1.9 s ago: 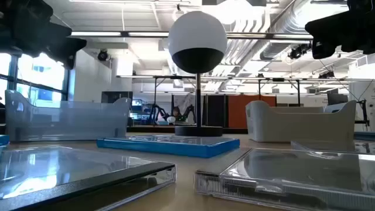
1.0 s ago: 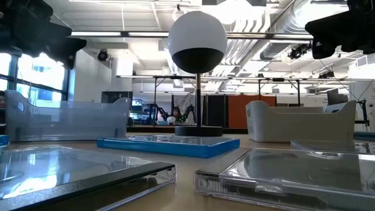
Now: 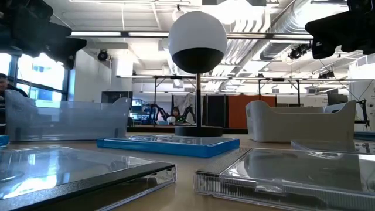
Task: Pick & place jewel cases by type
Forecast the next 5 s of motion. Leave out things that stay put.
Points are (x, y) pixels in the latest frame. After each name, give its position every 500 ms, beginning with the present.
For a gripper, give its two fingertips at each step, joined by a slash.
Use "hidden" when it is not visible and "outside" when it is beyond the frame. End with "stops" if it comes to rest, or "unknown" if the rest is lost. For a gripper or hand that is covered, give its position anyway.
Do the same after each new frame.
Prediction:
left gripper: (71, 30)/(86, 42) (71, 30)/(86, 42) (71, 30)/(86, 42) (71, 30)/(86, 42) (71, 30)/(86, 42) (72, 29)/(86, 42) (72, 23)/(86, 39) (81, 30)/(90, 45) (94, 46)/(97, 56) (96, 44)/(98, 54) (100, 41)/(101, 49)

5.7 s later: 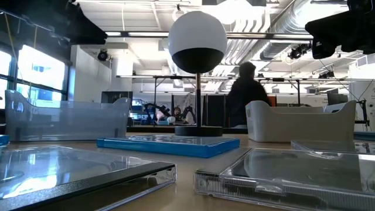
left gripper: (107, 36)/(105, 42) (112, 42)/(109, 47) (115, 35)/(112, 42) (121, 33)/(119, 39) (127, 30)/(127, 36) (132, 35)/(134, 38) (132, 65)/(140, 63) (126, 92)/(142, 88) (119, 112)/(140, 105) (120, 124)/(140, 115) (121, 135)/(140, 125)
right gripper: (305, 26)/(307, 30) (306, 20)/(307, 24) (305, 0)/(306, 0) (303, 1)/(301, 4) (302, 1)/(297, 8) (293, 3)/(286, 13) (246, 22)/(244, 32) (207, 65)/(205, 67) (199, 103)/(190, 97) (199, 116)/(190, 112) (198, 130)/(190, 127)

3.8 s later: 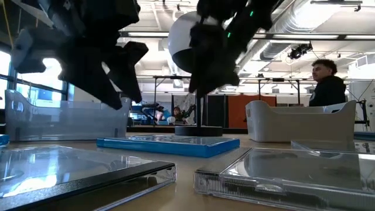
blue translucent disc case: (168, 145) (170, 145) (172, 144) (174, 144) (176, 144) (178, 144) (178, 137) (176, 126) (174, 115) (172, 101) (143, 87)
left gripper: (119, 108)/(139, 101) (120, 119)/(140, 111) (120, 131)/(140, 121) (121, 142)/(141, 131) (126, 143)/(144, 130) (131, 145)/(147, 130) (134, 139)/(150, 124) (137, 129)/(152, 114) (139, 120)/(154, 103) (141, 111)/(154, 93) (127, 74)/(138, 64)
right gripper: (199, 97)/(190, 91) (199, 111)/(190, 106) (198, 124)/(190, 121) (198, 138)/(190, 135) (196, 137)/(188, 134) (195, 136)/(185, 133) (190, 127)/(181, 123) (183, 113)/(175, 107) (177, 97)/(170, 89) (172, 77)/(166, 67) (139, 51)/(135, 40)

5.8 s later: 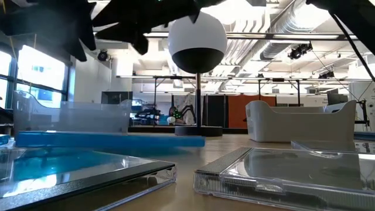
blue translucent disc case: (109, 140) (109, 140) (109, 141) (109, 141) (109, 141) (109, 141) (119, 140) (152, 140) (157, 144) stops
left gripper: (84, 60)/(94, 49) (50, 74)/(72, 66) (16, 88)/(49, 82) (13, 110)/(48, 100) (12, 118)/(36, 98) (15, 132)/(45, 110) (33, 143)/(66, 120) (75, 142)/(94, 119) (79, 148)/(100, 127) (86, 148)/(104, 128) (93, 149)/(109, 129)
right gripper: (95, 36)/(91, 23) (125, 61)/(118, 51) (155, 87)/(146, 79) (156, 97)/(146, 88) (154, 102)/(145, 91) (184, 122)/(175, 114) (211, 141)/(201, 137) (216, 136)/(204, 134) (240, 131)/(224, 128) (227, 134)/(213, 132) (215, 137)/(202, 135)

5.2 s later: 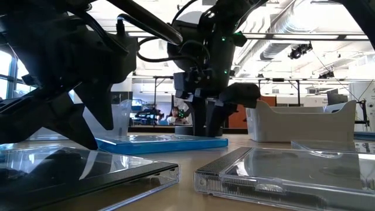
blue translucent disc case: (158, 144) (158, 144) (158, 144) (158, 144) (160, 144) (162, 144) (167, 143) (170, 143) (170, 137) (175, 121) (176, 113)
left gripper: (96, 149)/(111, 129) (96, 149)/(111, 129) (96, 149)/(111, 129) (96, 149)/(111, 129) (102, 143)/(116, 123) (103, 138)/(120, 120) (113, 144)/(129, 126) (120, 148)/(135, 131) (117, 135)/(135, 117) (128, 107)/(144, 90) (137, 95)/(151, 80)
right gripper: (210, 138)/(198, 137) (211, 138)/(199, 137) (217, 139)/(206, 137) stops

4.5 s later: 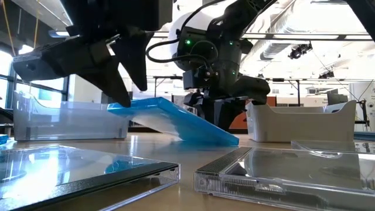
blue translucent disc case: (175, 121) (176, 113) (182, 91) (176, 89) (160, 86) (140, 55) (120, 20) (73, 34) (72, 69) (73, 87) (69, 77)
left gripper: (128, 107)/(144, 90) (137, 95)/(151, 80) (164, 82)/(174, 71) (153, 90)/(164, 80) (141, 90)/(152, 80) (124, 55)/(134, 47) (105, 13)/(115, 8) (64, 33)/(75, 28) (62, 69)/(72, 62) (63, 85)/(72, 78) (61, 73)/(70, 67)
right gripper: (219, 139)/(209, 138) (218, 138)/(208, 137) (217, 137)/(207, 135) (217, 137)/(207, 135) (217, 136)/(207, 133) (223, 79)/(216, 77) (231, 30)/(228, 27) (237, 47)/(234, 44) (226, 42)/(224, 39) (224, 37)/(222, 33) (225, 35)/(223, 32)

